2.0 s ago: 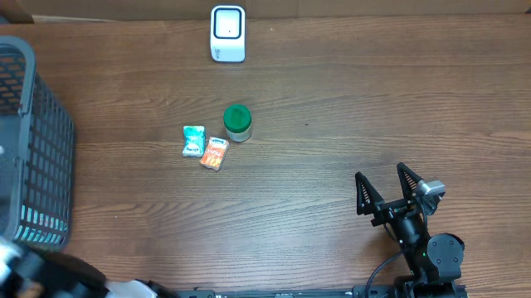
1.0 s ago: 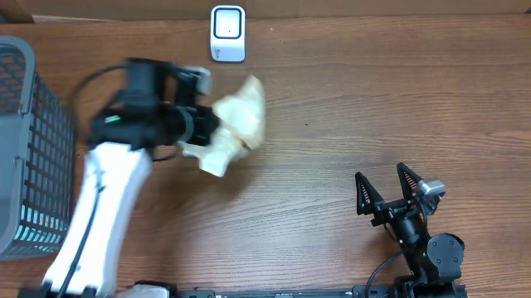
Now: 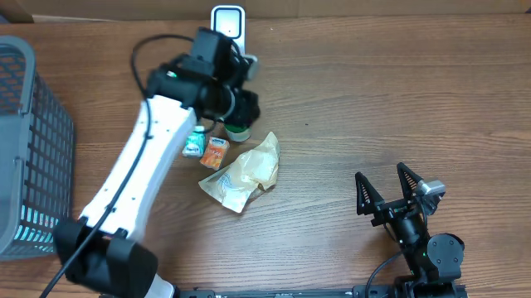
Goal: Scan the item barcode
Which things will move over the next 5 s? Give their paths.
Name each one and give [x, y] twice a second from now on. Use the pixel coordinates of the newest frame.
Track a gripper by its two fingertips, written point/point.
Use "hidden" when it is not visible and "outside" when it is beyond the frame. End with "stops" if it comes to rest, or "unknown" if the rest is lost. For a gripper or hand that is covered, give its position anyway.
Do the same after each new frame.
teal wipes packet: [40, 226] hidden [40, 226] [40, 226] [39, 227] [38, 229] hidden [30, 120] [151, 142] [191, 175] [189, 178]
robot's left gripper: [236, 106]/[253, 110] [7, 125]/[51, 93] outside [5, 231]/[20, 199] [19, 237]/[33, 206] [23, 223]/[24, 223] outside outside [158, 128]/[158, 128] [175, 151]/[197, 147] [136, 106]/[174, 101]

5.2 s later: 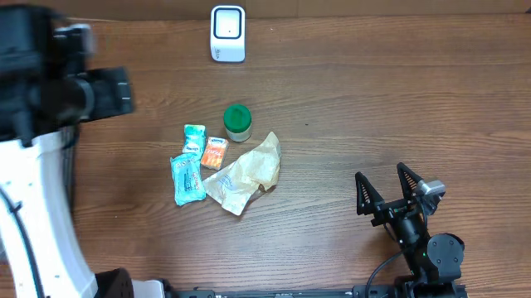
beige and brown snack pouch: [245, 174] [245, 174] [245, 174] [245, 174] [245, 174] [245, 174] [245, 174] [245, 174] [244, 175] [235, 180] [253, 172]
robot's left gripper: [78, 102]/[127, 92] [11, 126]/[66, 102] [15, 125]/[69, 101] stops
robot's right gripper: [360, 174]/[398, 164] [360, 174]/[398, 164] [360, 174]/[398, 164] [360, 174]/[398, 164] [364, 172]/[401, 164] [354, 162]/[388, 150] [294, 143]/[322, 140] [270, 152]/[297, 151] [259, 161]/[282, 165] [253, 174]/[256, 175] [273, 163]/[276, 164]

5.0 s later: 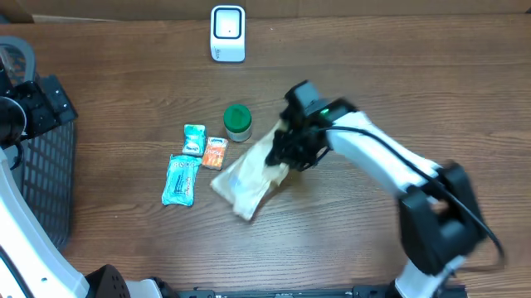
beige and brown snack pouch: [253, 172] hidden [315, 135] [313, 140] [313, 141] [313, 141] [313, 142] [313, 142] [308, 135] [308, 135] [299, 133]
robot's right gripper: [273, 163]/[276, 164] [340, 102]/[344, 101] [326, 117]/[331, 115] [286, 151]/[306, 144] [307, 120]/[323, 121] [309, 137]/[324, 139] [344, 136]/[363, 142] [358, 157]/[374, 163] [344, 117]/[357, 122] [331, 120]/[347, 128] [308, 133]/[321, 140]

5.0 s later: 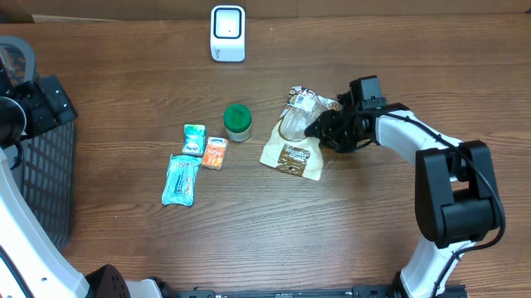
beige and brown snack pouch: [299, 133] [300, 137] [303, 115] [296, 91] [284, 62] [269, 20] [266, 15] [261, 16] [256, 18] [251, 22] hidden
robot's right gripper: [308, 133]/[321, 140] [310, 138]/[310, 138] [313, 103]/[313, 103] [313, 101]/[313, 101] [290, 45]/[290, 45] [262, 2]/[262, 2] [250, 12]/[250, 12] [246, 17]/[246, 17] [250, 16]/[250, 16] [243, 20]/[243, 20] [279, 21]/[279, 21]

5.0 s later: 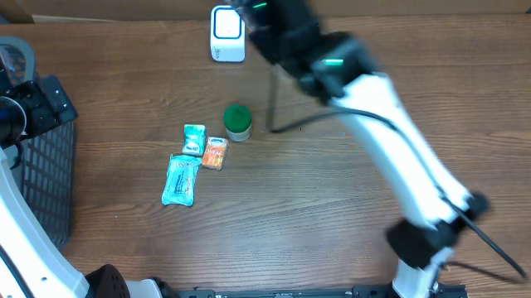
beige and brown snack pouch: hidden [371, 79] [396, 112] [392, 125] stops
small jar with green lid: [237, 123] [237, 123] [237, 123] [237, 123] [237, 123] [237, 123] [237, 123] [237, 123] [241, 125] [245, 133] [251, 149]
robot's right gripper: [279, 21]/[279, 21] [391, 66]/[391, 66] [395, 102]/[395, 102] [400, 105]/[432, 116] [303, 79]/[340, 71] [224, 102]/[259, 89] [232, 108]/[264, 107] [226, 109]/[257, 107] [232, 124]/[253, 115] [242, 137]/[259, 123] [252, 160]/[253, 138]

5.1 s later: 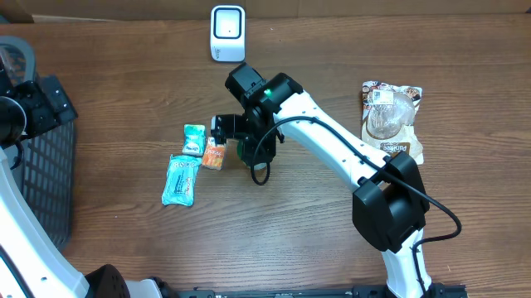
robot's right gripper: [253, 162]/[252, 140] [254, 164]/[258, 128] [248, 129]/[285, 124] [239, 144]/[276, 152] [249, 149]/[270, 150] [254, 147]/[266, 130] [263, 153]/[262, 132] [247, 147]/[262, 129] [240, 140]/[266, 128] [233, 135]/[268, 121] [243, 138]/[277, 126]

